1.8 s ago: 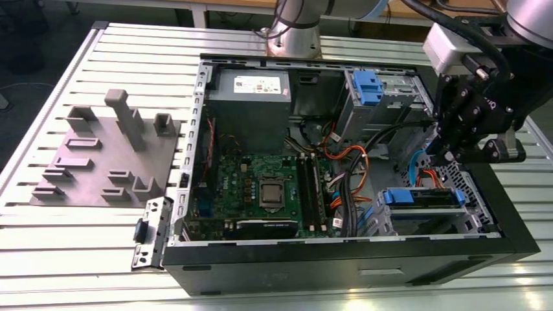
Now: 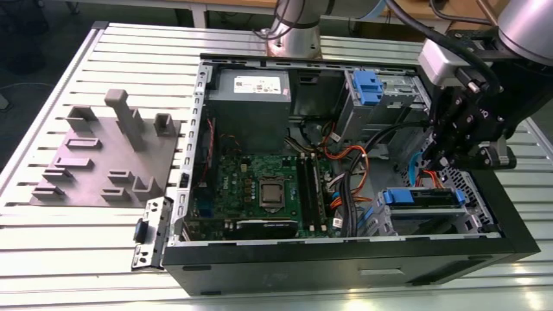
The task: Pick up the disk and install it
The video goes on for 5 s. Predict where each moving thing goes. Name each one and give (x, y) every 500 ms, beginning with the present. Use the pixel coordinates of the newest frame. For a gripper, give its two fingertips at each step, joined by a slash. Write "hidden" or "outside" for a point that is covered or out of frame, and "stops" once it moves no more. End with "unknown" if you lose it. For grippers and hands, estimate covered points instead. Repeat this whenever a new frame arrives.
gripper: (431, 159)/(436, 168) (432, 163)/(434, 167) (432, 165)/(434, 169) (431, 167)/(433, 171) (426, 169)/(428, 173) (426, 174)/(428, 178) (428, 176)/(430, 180) (427, 179)/(429, 183) (427, 184)/(429, 188) stops

